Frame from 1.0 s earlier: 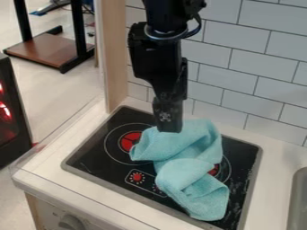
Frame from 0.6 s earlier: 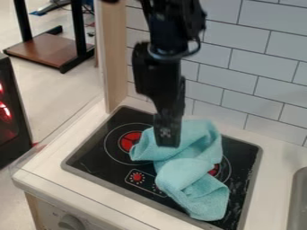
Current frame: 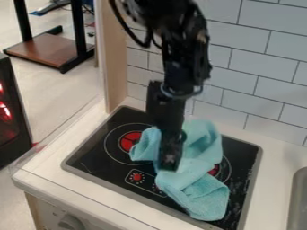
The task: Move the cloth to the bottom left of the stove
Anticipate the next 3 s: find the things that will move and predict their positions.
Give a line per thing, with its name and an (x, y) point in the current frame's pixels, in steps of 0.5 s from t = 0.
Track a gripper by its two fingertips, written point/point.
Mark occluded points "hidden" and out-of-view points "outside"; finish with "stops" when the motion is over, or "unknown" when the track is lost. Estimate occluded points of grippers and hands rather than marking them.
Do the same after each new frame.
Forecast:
light blue cloth: (186, 166) (188, 165) (176, 150) (147, 143) (125, 159) (119, 169) (118, 168)
black robot gripper: (168, 170)/(177, 148) (174, 176)/(178, 166) (163, 160)/(166, 155) (136, 157)/(139, 151) (111, 176)/(114, 170) (104, 178)/(111, 162) (108, 146)/(113, 129)

